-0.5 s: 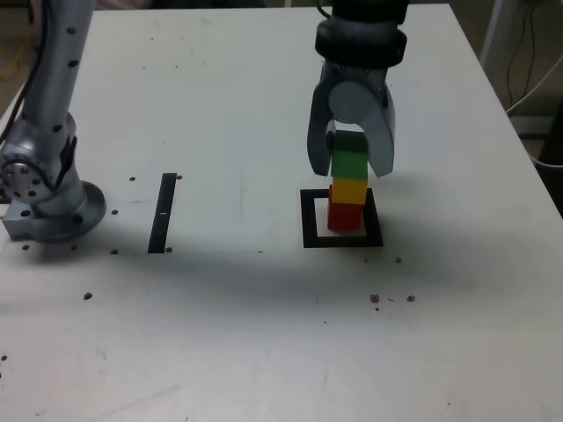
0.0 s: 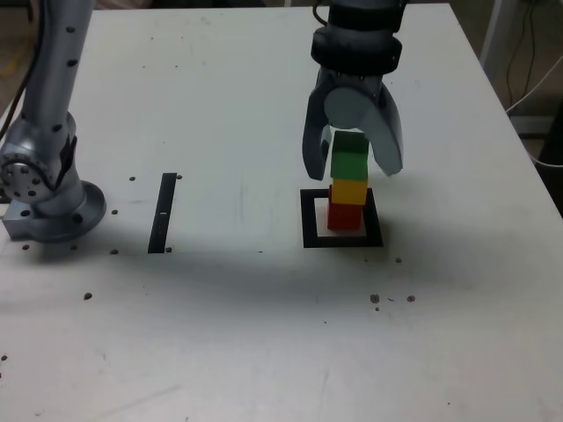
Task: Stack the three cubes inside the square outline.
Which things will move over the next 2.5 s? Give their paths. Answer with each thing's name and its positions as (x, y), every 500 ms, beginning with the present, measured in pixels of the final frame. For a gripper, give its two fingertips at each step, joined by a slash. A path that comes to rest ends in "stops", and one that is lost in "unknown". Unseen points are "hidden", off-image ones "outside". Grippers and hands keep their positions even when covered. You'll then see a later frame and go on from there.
gripper: (408, 186)/(325, 170) (410, 149)/(324, 139) (405, 127)/(317, 120) (331, 112)/(244, 105) (240, 136)/(157, 127) (205, 184)/(126, 174)

